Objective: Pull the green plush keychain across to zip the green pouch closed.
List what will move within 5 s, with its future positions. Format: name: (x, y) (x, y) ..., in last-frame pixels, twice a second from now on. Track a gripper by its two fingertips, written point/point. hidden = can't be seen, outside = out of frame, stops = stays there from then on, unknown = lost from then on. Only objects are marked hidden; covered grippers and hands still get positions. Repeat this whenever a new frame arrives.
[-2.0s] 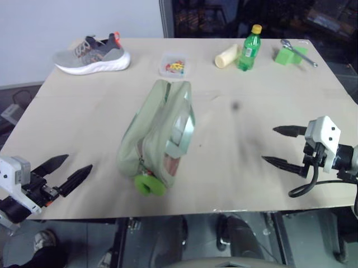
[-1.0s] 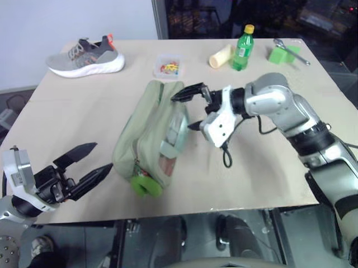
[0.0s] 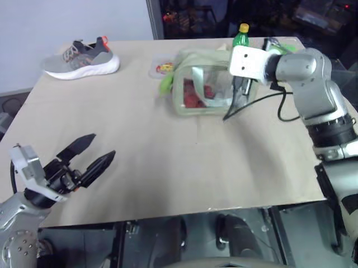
green zipper pouch: (215, 83) (213, 92) (211, 92) (211, 89) (213, 88) (211, 88) (213, 88) (211, 89) (209, 88) (210, 90) (212, 90)
green plush keychain: (166, 84) (167, 98) (167, 98) (166, 94) (167, 92) (167, 89) (166, 54) (178, 53) (164, 89) stops
left gripper: (96, 134)/(116, 150) (109, 126)/(129, 141) (119, 97)/(143, 110) (151, 97)/(169, 112) (160, 89)/(172, 100) (165, 93)/(168, 95) (158, 55)/(159, 59) (180, 50)/(181, 53) (169, 27)/(175, 36) (146, 85)/(160, 94) (160, 89)/(167, 95)
right gripper: (219, 75)/(220, 82) (210, 92)/(211, 99) (207, 87)/(208, 93) (205, 84)/(206, 90) (206, 84)/(207, 90) (205, 84)/(206, 90) (205, 84)/(206, 90) (204, 85)/(205, 91) (202, 85)/(203, 91) (203, 87)/(204, 93) (205, 88)/(206, 94)

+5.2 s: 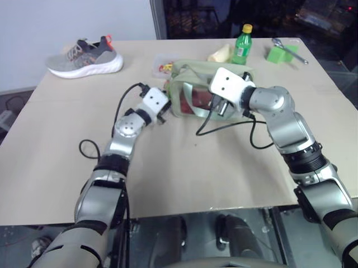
green zipper pouch: (212, 90) (210, 91) (207, 92) (205, 92) (213, 93) stops
green plush keychain: (167, 89) (174, 77) (192, 66) (190, 66) (196, 65) (198, 65) (198, 65) (198, 62) (197, 61) stops
left gripper: (166, 91)/(169, 95) (170, 70)/(172, 77) (180, 41)/(181, 56) (148, 63)/(157, 73) (152, 94)/(162, 101) (166, 90)/(181, 102) (166, 88)/(178, 98) (171, 92)/(175, 96) (173, 93)/(176, 96) stops
right gripper: (205, 88)/(206, 94) (203, 89)/(204, 95) (200, 89)/(201, 95) (204, 85)/(202, 97) (226, 80)/(211, 113) (237, 107)/(220, 136) (240, 107)/(222, 136) (237, 99)/(219, 129) (221, 83)/(210, 106) (201, 66)/(199, 80) (195, 51)/(196, 71)

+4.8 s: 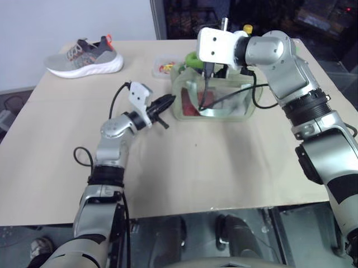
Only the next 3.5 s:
green zipper pouch: (215, 92) (215, 92) (213, 91) (211, 90) (204, 87) (205, 95) stops
green plush keychain: (195, 60) (196, 59) (196, 53) (215, 49) (262, 65) (265, 109) (256, 116) (248, 123)
left gripper: (173, 94)/(176, 96) (174, 94)/(177, 96) (171, 94)/(174, 95) (169, 96)/(172, 98) (162, 98)/(165, 99) (160, 100)/(164, 102) (152, 106)/(164, 111) (145, 111)/(164, 120)
right gripper: (197, 56)/(198, 70) (190, 44)/(193, 73) (191, 54)/(193, 59) (212, 50)/(213, 53) (257, 64)/(257, 68) (261, 106)/(259, 112) (264, 107)/(255, 119) (266, 108)/(251, 127)

